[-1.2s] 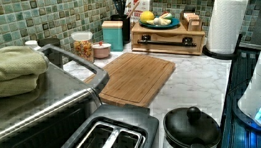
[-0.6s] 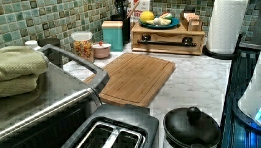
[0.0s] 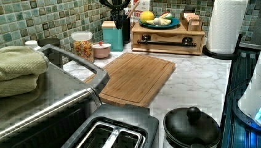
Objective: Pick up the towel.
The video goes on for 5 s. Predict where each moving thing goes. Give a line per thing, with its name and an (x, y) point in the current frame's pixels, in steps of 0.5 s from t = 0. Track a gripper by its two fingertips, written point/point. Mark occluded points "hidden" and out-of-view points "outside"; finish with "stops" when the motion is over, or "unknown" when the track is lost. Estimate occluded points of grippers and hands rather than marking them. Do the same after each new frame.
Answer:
green folded towel: (20, 70) (20, 70) (20, 70) (20, 70) (20, 70) (20, 70) (20, 70) (20, 70) (19, 70) (16, 69) (14, 67)
black two-finger gripper: (117, 28)/(120, 29) (102, 24)/(107, 25) (75, 7)/(93, 13) (56, 9)/(82, 18) (41, 23)/(73, 36) (29, 38)/(65, 53) (22, 55)/(60, 69) (8, 49)/(51, 62) (0, 46)/(40, 56) (0, 55)/(27, 53) (1, 53)/(15, 50)

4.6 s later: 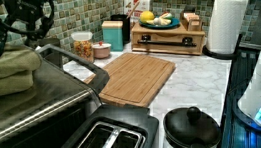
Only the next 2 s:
green folded towel: (15, 69) (13, 66) (29, 59) (66, 31) (88, 14)
black two-finger gripper: (0, 56)/(24, 52) (1, 52)/(13, 49) (22, 47)/(31, 44) (60, 19)/(67, 17) (82, 3)/(89, 1)

